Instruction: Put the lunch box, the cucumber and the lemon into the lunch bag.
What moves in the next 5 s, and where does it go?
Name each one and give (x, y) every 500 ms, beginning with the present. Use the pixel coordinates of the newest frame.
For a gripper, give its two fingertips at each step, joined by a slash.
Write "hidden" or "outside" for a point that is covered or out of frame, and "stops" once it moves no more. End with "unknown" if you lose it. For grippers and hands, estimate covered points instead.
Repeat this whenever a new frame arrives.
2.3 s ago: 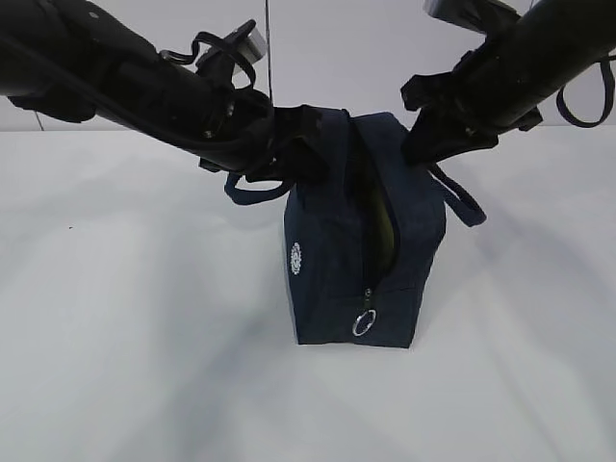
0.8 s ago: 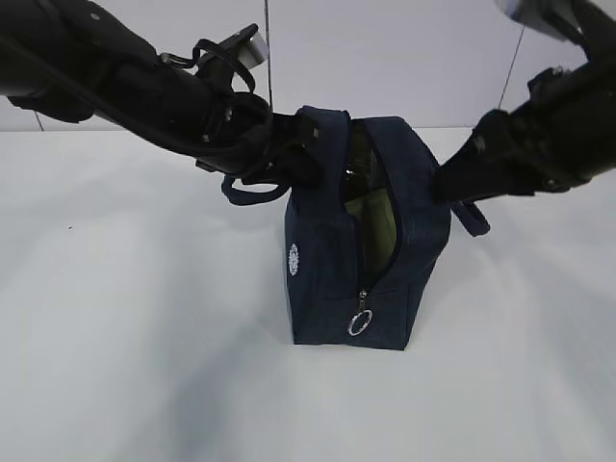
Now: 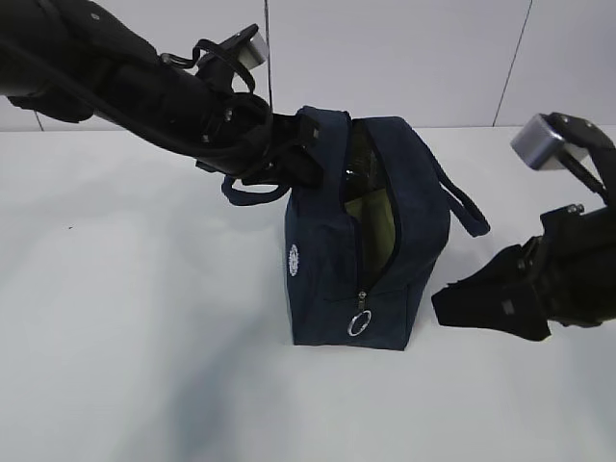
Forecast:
robot's right gripper: (434, 316)/(452, 306) (415, 322)/(432, 309) (393, 384)/(405, 363) (383, 360)/(391, 331) (379, 385)/(382, 353) (365, 351)/(368, 322) (358, 332)/(362, 306) (338, 342)/(342, 316) (338, 340)/(343, 315) (338, 337)/(345, 316) (330, 350)/(336, 329)

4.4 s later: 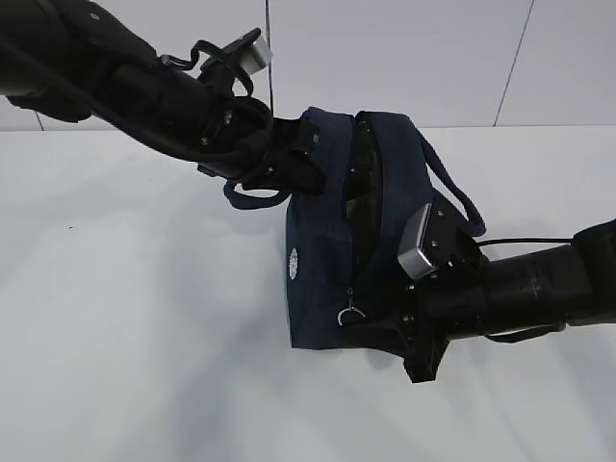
robot's right gripper: (338, 338)/(345, 316) (330, 351)/(336, 330) (326, 330)/(332, 309) (331, 332)/(338, 311) (327, 331)/(334, 311) (326, 329)/(332, 310) (328, 327)/(332, 312) (326, 331)/(331, 317) (326, 331)/(331, 317) (326, 322)/(328, 315) (328, 319)/(328, 319)

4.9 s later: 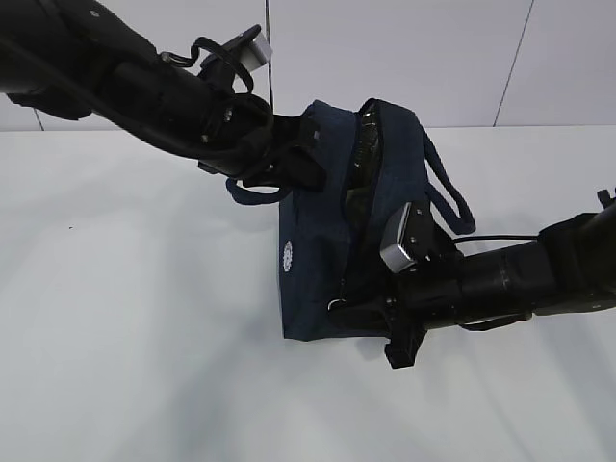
robot's right gripper: (328, 319)/(328, 318) (331, 319)/(331, 319) (334, 325)/(334, 325) (348, 328)/(348, 328) (356, 317)/(356, 316) (363, 319)/(364, 319) (365, 311)/(365, 311) (365, 295)/(365, 295) (356, 275)/(356, 275) (354, 251)/(354, 251) (353, 226)/(353, 226)

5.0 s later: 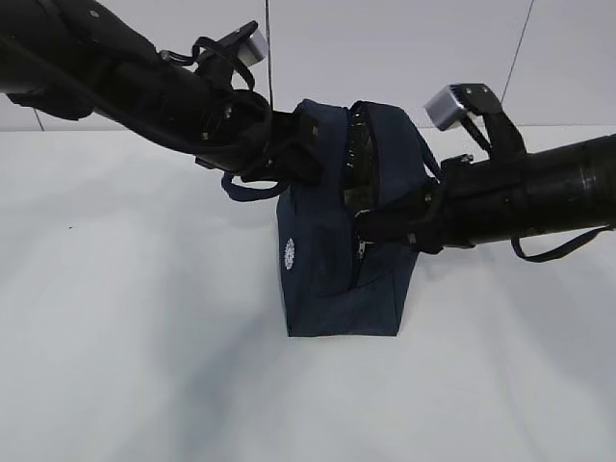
robot's left gripper: (331, 180)/(331, 180) (329, 178)/(330, 178) (329, 177)/(330, 176) (323, 176)/(335, 174) (300, 174)/(335, 172) (272, 192)/(309, 193) (308, 224)/(350, 231) (313, 243)/(336, 248) (325, 245)/(325, 245) stops
robot's right gripper: (353, 230)/(353, 230) (361, 187)/(361, 187) (368, 168)/(368, 168) (367, 180)/(367, 180) (365, 187)/(365, 187) (365, 188)/(365, 188) (361, 188)/(362, 188) (360, 189)/(360, 189) (360, 184)/(360, 184) (355, 149)/(356, 149) (342, 128)/(342, 128)

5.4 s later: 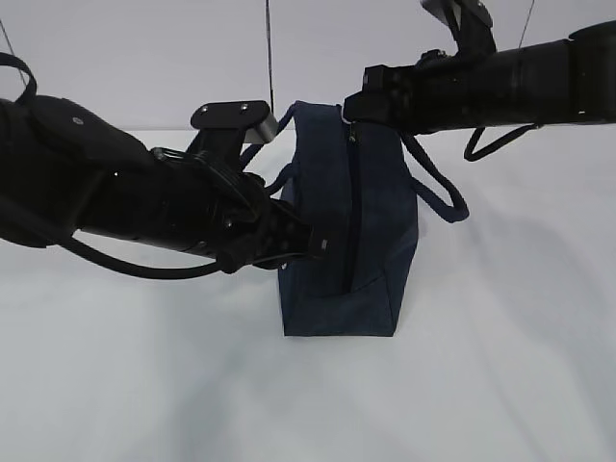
navy blue lunch bag: (348, 218) (349, 220) (351, 221) (349, 222) (337, 221) (314, 211) (283, 194) stops
robot's left gripper: (327, 252)/(327, 252) (328, 256)/(328, 256) (327, 263)/(327, 263) (317, 267)/(317, 267) (271, 240)/(271, 240) (237, 196)/(237, 196) (202, 158)/(203, 158) stops
robot's right gripper: (343, 112)/(343, 112) (344, 94)/(344, 94) (345, 81)/(345, 81) (367, 98)/(367, 98) (366, 121)/(366, 121) (372, 142)/(372, 142) (379, 129)/(379, 129) (384, 134)/(384, 134) (375, 147)/(375, 147) (373, 185)/(373, 185) (373, 185)/(373, 185)

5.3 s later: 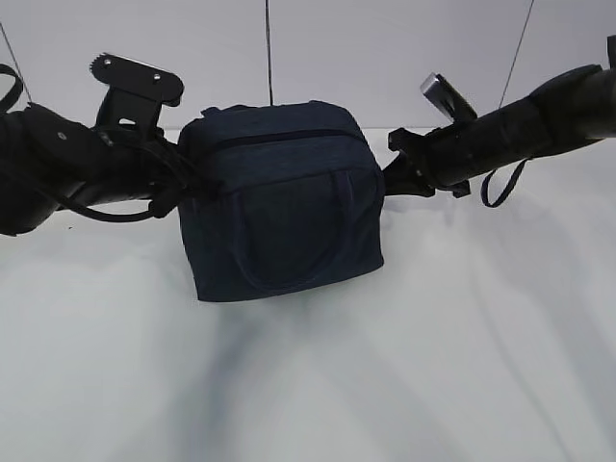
robot's left gripper: (199, 168)/(199, 168) (195, 153)/(195, 153) (193, 152)/(194, 152) (191, 150)/(212, 159) (205, 155)/(217, 176) (97, 144)/(102, 172) outside/(13, 102) outside outside stops
robot's right gripper: (369, 193)/(369, 193) (385, 186)/(385, 186) (383, 168)/(395, 166) (396, 162)/(411, 158) (399, 153)/(414, 149) (413, 132)/(430, 128) (442, 56)/(463, 52) outside outside stops

